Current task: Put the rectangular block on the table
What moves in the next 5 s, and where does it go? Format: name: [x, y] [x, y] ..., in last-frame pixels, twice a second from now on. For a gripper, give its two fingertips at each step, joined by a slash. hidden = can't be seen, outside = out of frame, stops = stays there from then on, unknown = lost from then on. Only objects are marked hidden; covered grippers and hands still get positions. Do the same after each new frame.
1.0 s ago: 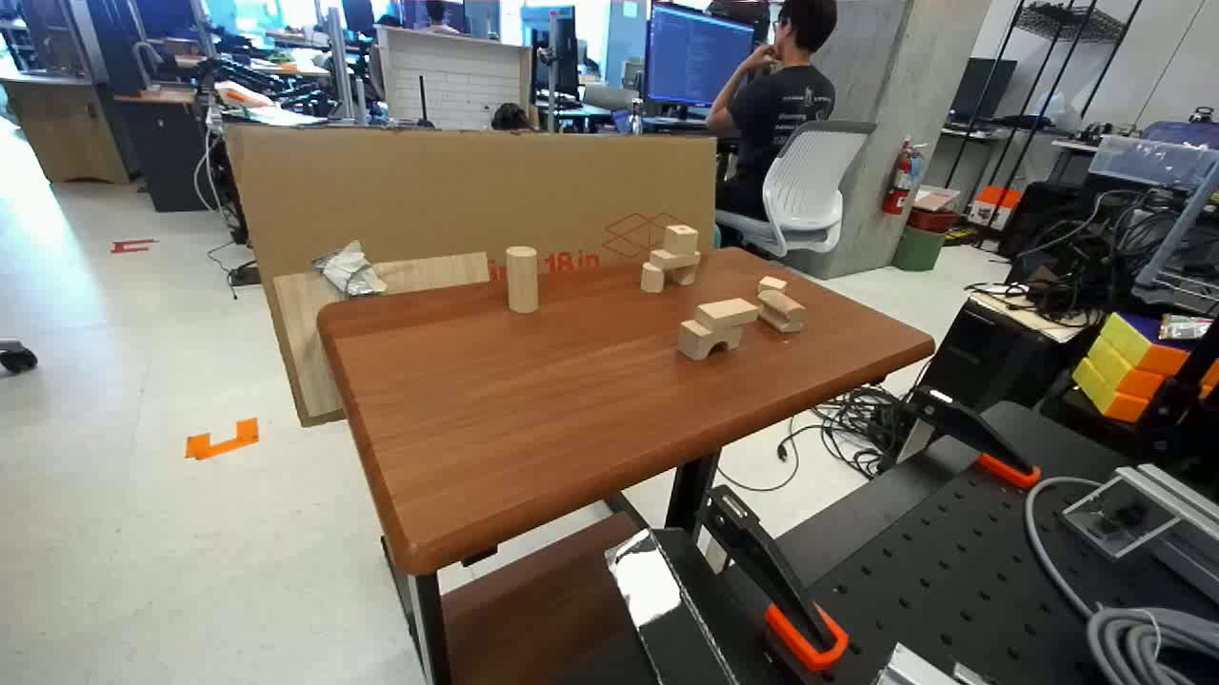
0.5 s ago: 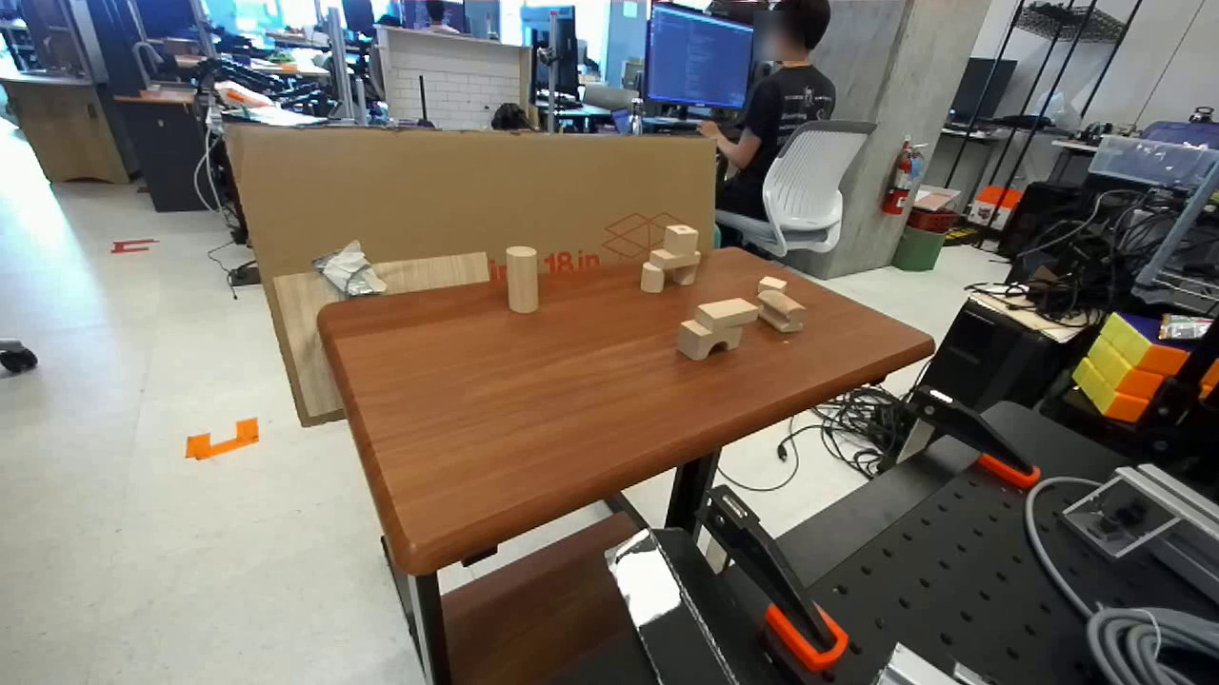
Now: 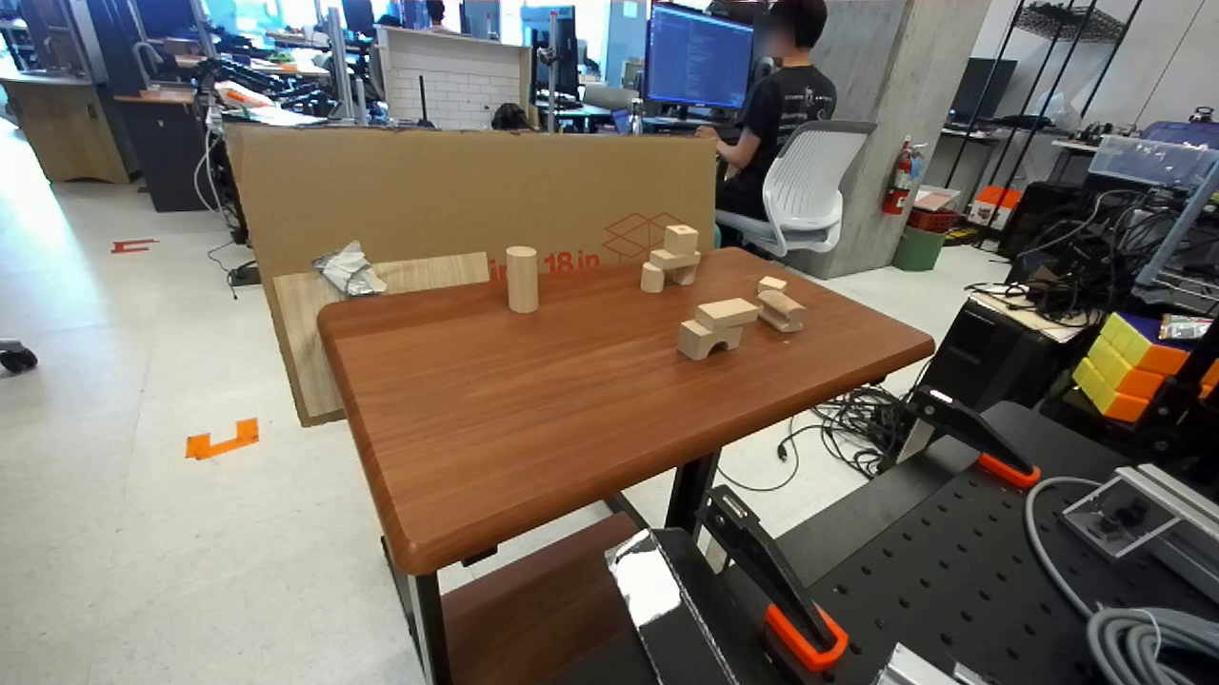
gripper: outside outside outside [850, 62]/[781, 64] [817, 157]/[758, 168] [779, 219]/[722, 232] [760, 255]/[705, 270] [759, 279]/[706, 296] [760, 292]/[708, 310] [749, 308]/[703, 326] [746, 310]/[709, 325]

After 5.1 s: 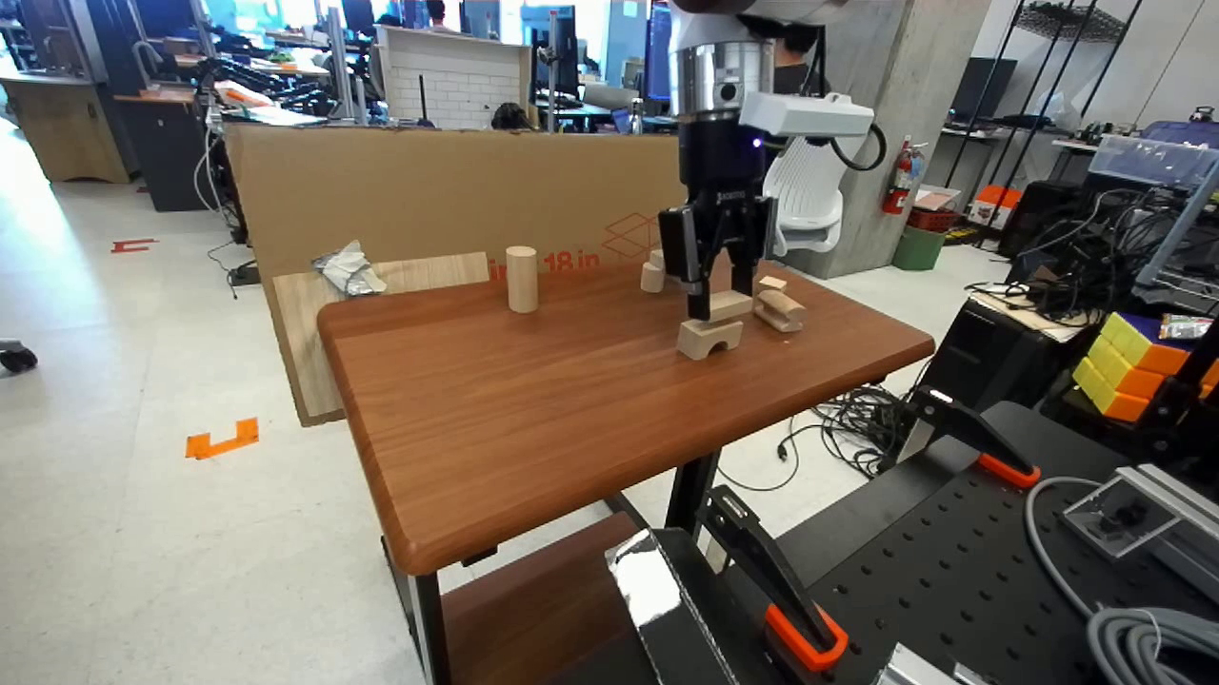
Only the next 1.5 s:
rectangular wooden block: [722, 306] [649, 316] [577, 325] [573, 333]
gripper: [741, 305]/[702, 319] [668, 278]/[620, 293] [605, 320]/[552, 339] [601, 325]/[541, 348]

